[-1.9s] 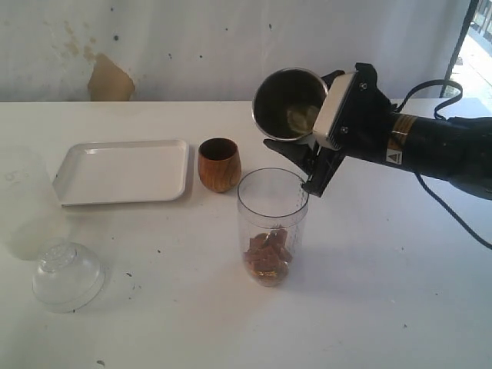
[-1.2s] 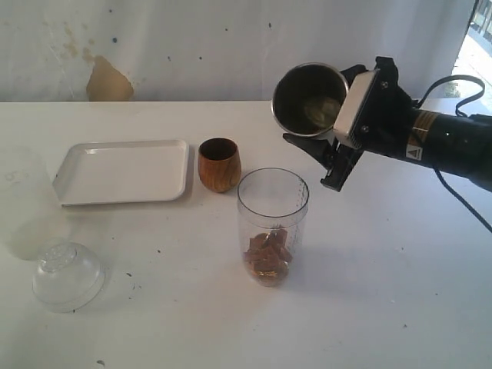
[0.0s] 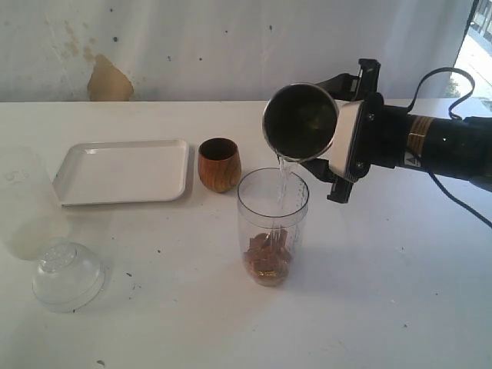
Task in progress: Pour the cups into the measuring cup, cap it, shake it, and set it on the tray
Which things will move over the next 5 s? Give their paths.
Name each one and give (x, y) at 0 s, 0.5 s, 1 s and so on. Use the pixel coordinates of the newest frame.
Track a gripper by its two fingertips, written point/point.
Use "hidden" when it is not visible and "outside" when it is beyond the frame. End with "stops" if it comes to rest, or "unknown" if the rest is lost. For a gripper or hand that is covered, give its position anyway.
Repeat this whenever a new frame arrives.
stainless steel cup: (303, 122) (303, 124) (303, 127) (304, 128) (304, 124) (308, 112) (318, 129) (326, 153) (325, 159) stops
robot's right gripper: (286, 149)/(298, 92) (287, 150)/(296, 93) (289, 150)/(297, 94) (291, 148)/(295, 91) (292, 147)/(294, 91) (282, 142)/(305, 93) (290, 141)/(323, 116) (306, 160)/(341, 146) (298, 163)/(331, 147) (297, 162)/(331, 148) (290, 162)/(333, 147)

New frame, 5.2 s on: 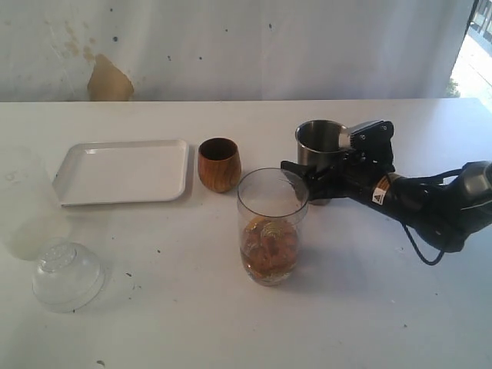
robot's right gripper: (287, 167)/(330, 150) (287, 149)/(332, 125) (289, 106)/(338, 78) (292, 43)/(353, 10) (276, 123)/(330, 66) (264, 204)/(297, 111) (272, 166)/(298, 102) (320, 81)/(320, 81) (317, 93)/(317, 92) outside outside

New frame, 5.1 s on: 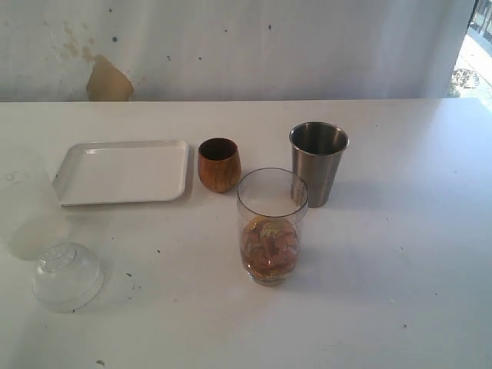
robot's left gripper: outside outside outside outside outside outside outside/(2, 211) (40, 253)/(80, 264) (23, 235)/(65, 253) (44, 230)/(83, 248) (46, 243)/(82, 261)

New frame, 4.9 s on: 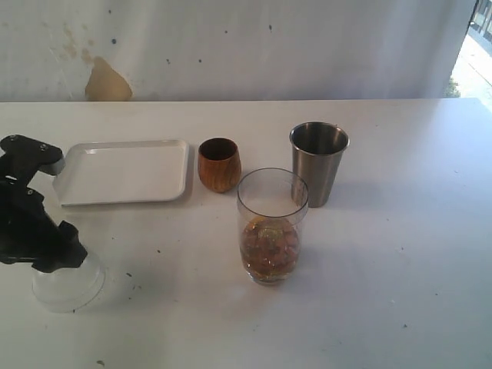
clear domed lid: (68, 277) (67, 275) (67, 275) (122, 231) (181, 184) (231, 150) (249, 164) (267, 178) (274, 185) stops
robot's left gripper: (46, 240)/(83, 258) (42, 250)/(72, 264) (43, 258)/(70, 270) (82, 201)/(108, 215) (127, 112)/(156, 127) (218, 118)/(246, 136) (242, 134)/(271, 155) (254, 149)/(283, 169) (259, 152)/(287, 172) (258, 153)/(286, 173) (257, 145)/(294, 172)

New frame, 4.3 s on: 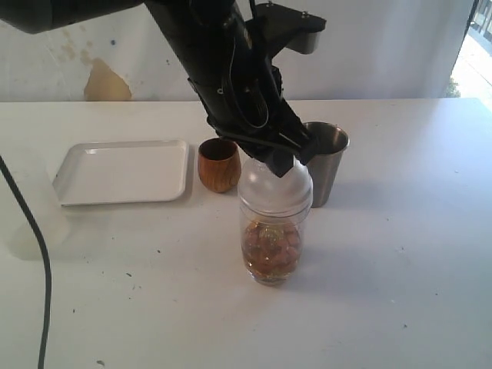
robot's left gripper: (260, 152)/(288, 172) (257, 150)/(289, 173) (255, 142)/(298, 173) (266, 118)/(303, 143) (293, 132)/(293, 132) (293, 144)/(293, 144) (287, 151)/(287, 151) (279, 156)/(279, 156) (284, 163)/(284, 163) (285, 166)/(285, 166) (279, 157)/(287, 167)

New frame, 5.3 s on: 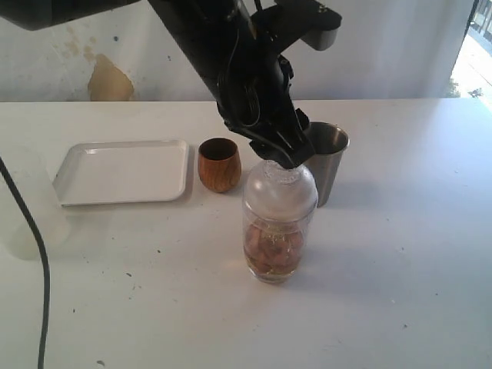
clear domed lid: (280, 190) (279, 186) (278, 182) (278, 182) (278, 181) (278, 181) (278, 181) (278, 181) (279, 181) (282, 180) (285, 179)
robot's left gripper: (272, 134)/(299, 166) (257, 90)/(287, 126) (274, 76)/(329, 134) (294, 75)/(363, 121) (280, 52)/(345, 121) (240, 148)/(280, 231) (200, 165)/(235, 224) (226, 197)/(255, 246) (249, 201)/(275, 246) (273, 206)/(298, 253) (287, 208)/(308, 255)

